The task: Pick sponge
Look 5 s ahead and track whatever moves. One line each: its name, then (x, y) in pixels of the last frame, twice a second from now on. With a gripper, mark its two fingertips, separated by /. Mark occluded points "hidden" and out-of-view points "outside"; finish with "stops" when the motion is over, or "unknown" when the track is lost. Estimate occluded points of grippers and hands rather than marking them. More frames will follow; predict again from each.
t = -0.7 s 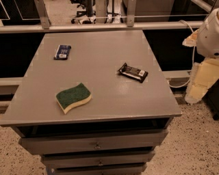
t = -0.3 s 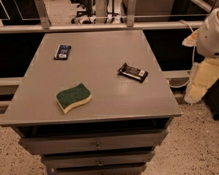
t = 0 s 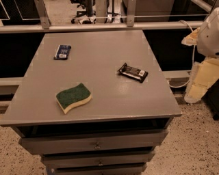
robot gripper: (182, 42)/(188, 101) (159, 49)/(169, 106) (145, 53)/(155, 108) (135, 55)/(143, 109) (125, 58)/(132, 110) (116, 60)/(127, 106) (105, 63)/(119, 106) (94, 66)/(108, 108) (86, 68)/(99, 108) (79, 68)/(92, 107) (75, 75)/(85, 105)

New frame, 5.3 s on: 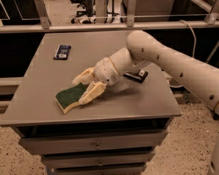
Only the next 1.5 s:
green and yellow sponge: (73, 98) (76, 88) (79, 79) (81, 73)
robot gripper: (73, 82)/(80, 102) (78, 74)/(82, 93) (83, 66)/(85, 85) (86, 61)/(86, 79)

